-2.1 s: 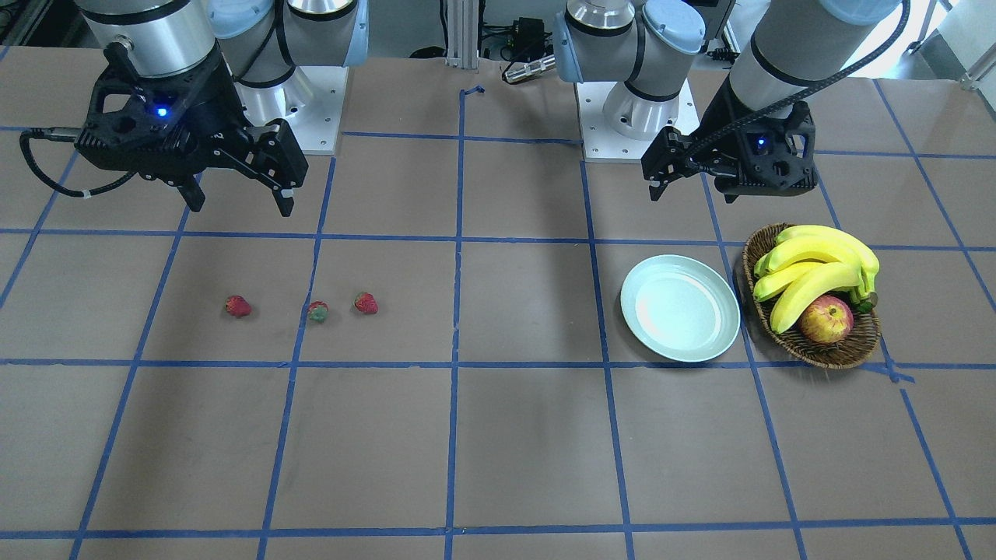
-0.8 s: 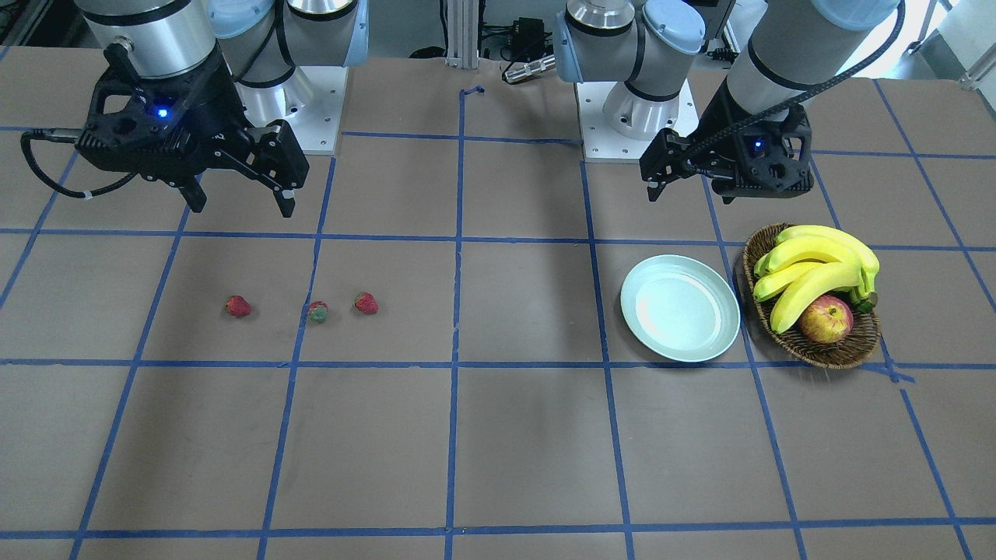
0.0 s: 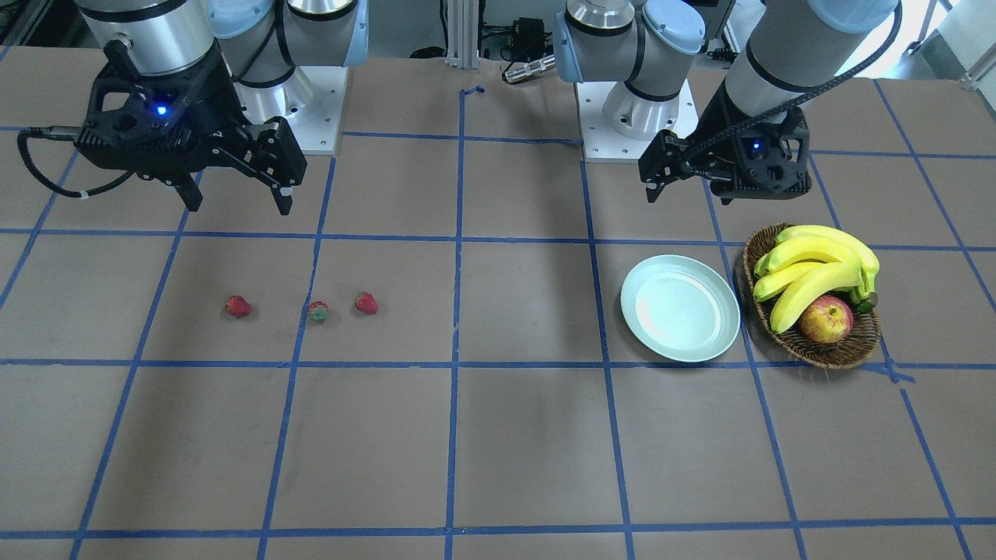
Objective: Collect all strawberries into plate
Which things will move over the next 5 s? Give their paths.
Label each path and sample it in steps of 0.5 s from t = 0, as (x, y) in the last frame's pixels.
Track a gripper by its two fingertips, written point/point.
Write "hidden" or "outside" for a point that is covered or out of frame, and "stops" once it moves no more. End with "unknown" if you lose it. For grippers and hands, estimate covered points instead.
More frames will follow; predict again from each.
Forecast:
robot's right gripper: (284, 209)/(202, 206) (284, 207)/(202, 204) (284, 207)/(202, 204) (284, 207)/(202, 203) (282, 207)/(200, 203) (284, 217)/(202, 212) (335, 276)/(263, 275) (378, 313)/(319, 312) (390, 311)/(337, 308) (397, 311)/(347, 308) (383, 309)/(359, 308)

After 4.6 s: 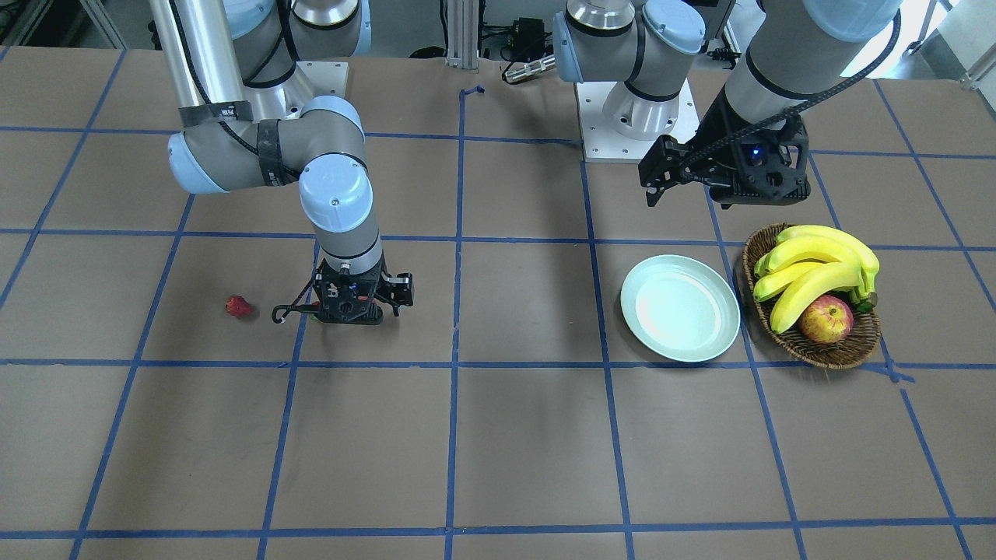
red strawberry: hidden hidden hidden (424, 313) (476, 313) (527, 313) stops
robot's right gripper: (396, 310)/(348, 308) (382, 308)/(360, 307) (391, 316)/(370, 314) (467, 325)/(446, 322) (530, 324)/(509, 321) (540, 317)/(502, 313) (479, 313)/(422, 304) (374, 311)/(317, 306) (345, 305)/(292, 305) (345, 303)/(303, 304) (340, 305)/(324, 305)

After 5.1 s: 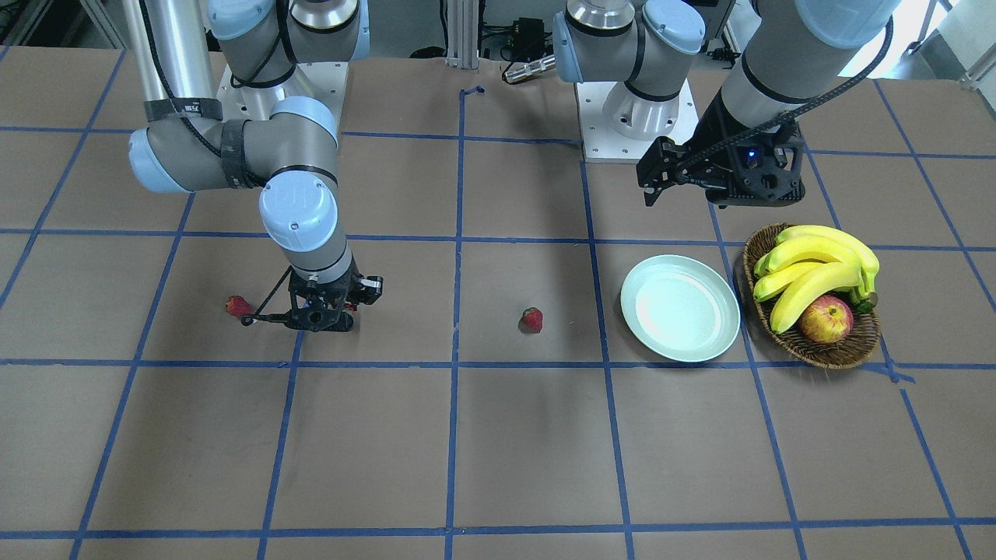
strawberry with green top: hidden hidden (480, 314) (490, 322) (496, 327) stops
red strawberry: (237, 306) (237, 306) (237, 306) (237, 306) (237, 306) (237, 306) (237, 306) (237, 306) (243, 309) (299, 306) (422, 294)
robot's right gripper: (356, 305)/(340, 304) (451, 305)/(436, 303) (502, 315)/(488, 313) (511, 317)/(482, 313) (452, 325)/(398, 319) (302, 309)/(249, 310) (264, 303)/(214, 307) (264, 302)/(216, 304) (255, 306)/(233, 307) (303, 314)/(282, 311) (441, 295)/(420, 291)

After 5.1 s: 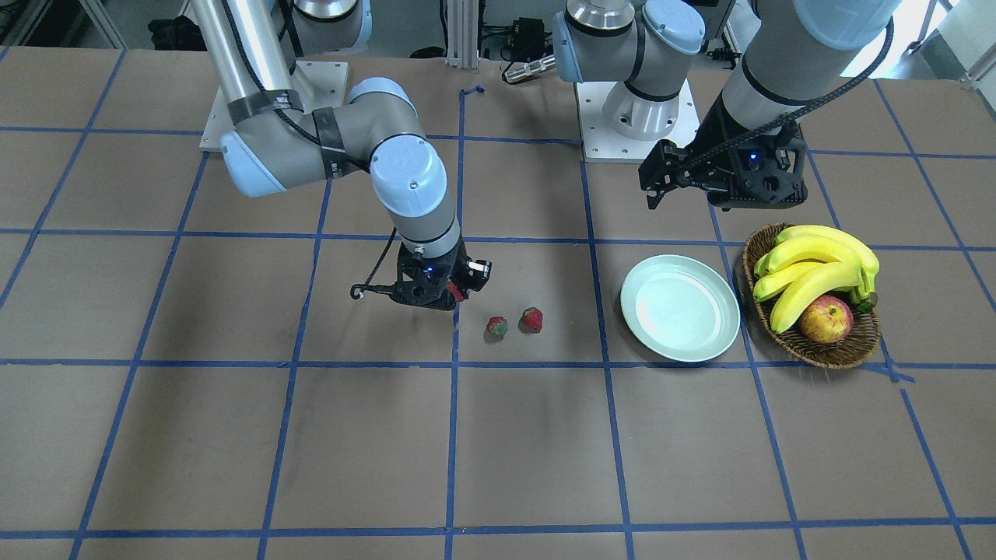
red strawberry: (458, 291) (484, 297) (511, 303) (516, 306) (516, 307) (515, 308) (515, 308) (515, 308) hidden hidden hidden
robot's left gripper: (719, 206)/(653, 205) (719, 206)/(653, 205) (719, 205)/(652, 204) (719, 206)/(653, 204) (720, 210)/(655, 210) (690, 249)/(624, 246) (609, 291)/(547, 277) (561, 309)/(506, 293) (537, 318)/(485, 301) (531, 329)/(481, 312) (526, 333)/(481, 318)
robot's right gripper: (464, 292)/(443, 289) (508, 285)/(487, 284) (529, 293)/(501, 291) (521, 287)/(469, 282) (418, 278)/(353, 270) (307, 228)/(228, 219) (288, 172)/(204, 169) (283, 175)/(197, 173) (279, 178)/(192, 176) (289, 182)/(204, 181) (292, 183)/(208, 184)

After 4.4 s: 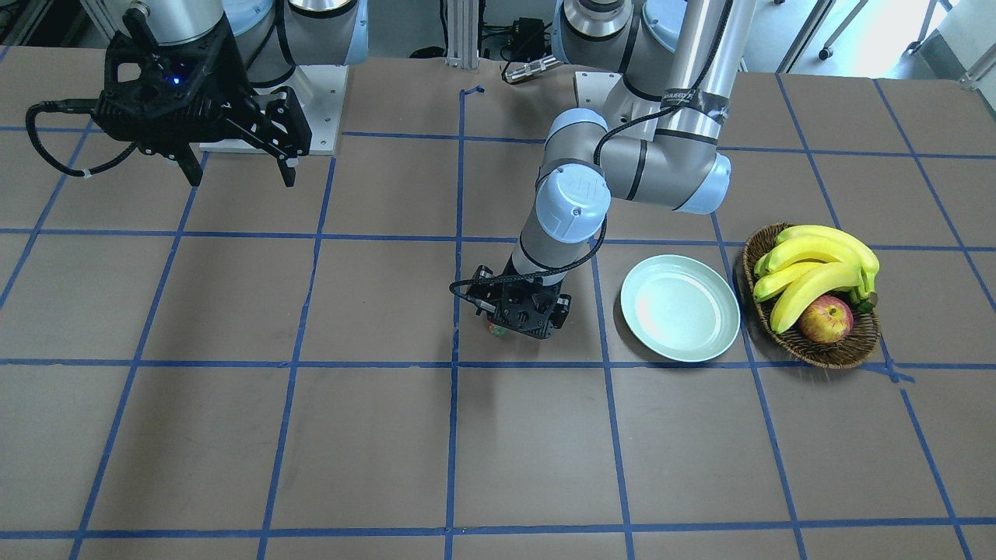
strawberry with green top: (496, 327) hidden hidden hidden hidden hidden hidden hidden hidden (708, 327) (708, 327)
robot's left gripper: (531, 328)/(481, 312) (527, 333)/(481, 317) (513, 333)/(489, 325) (507, 341)/(489, 336) (607, 352)/(586, 349) (724, 333)/(703, 331) (735, 320)/(717, 319) (740, 318)/(702, 316) (701, 324)/(648, 319) (603, 310)/(548, 310) (567, 303)/(519, 318)

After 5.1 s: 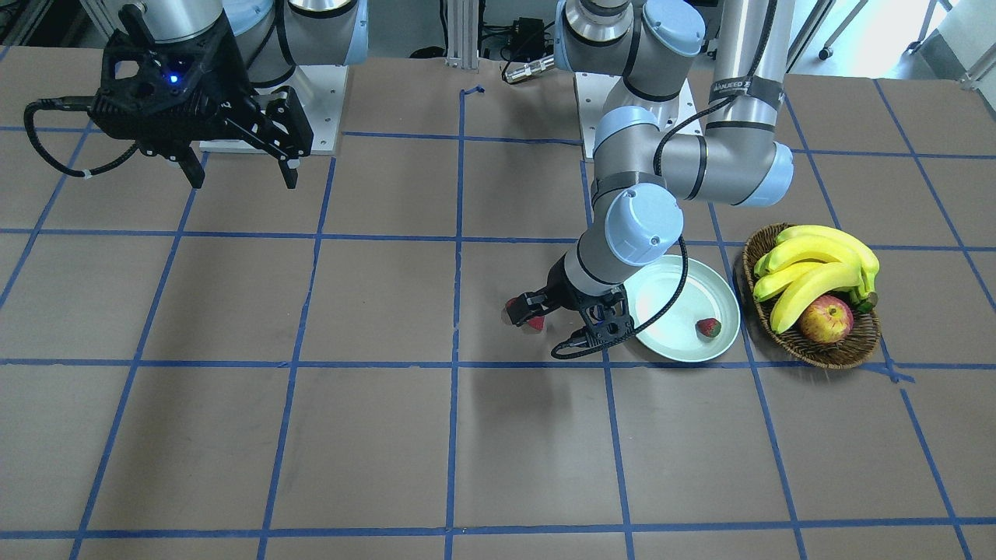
red strawberry: (532, 319) (534, 319) (536, 319) (566, 320) (626, 323) (685, 326) (695, 327) stops
robot's left gripper: (564, 304)/(518, 320) (558, 302)/(516, 323) (546, 308)/(522, 322) (543, 317)/(529, 325) (617, 331)/(599, 339) (705, 316)/(686, 323) (705, 308)/(687, 314) (720, 305)/(675, 320) (674, 316)/(620, 328) (589, 313)/(532, 316) (553, 287)/(503, 299)

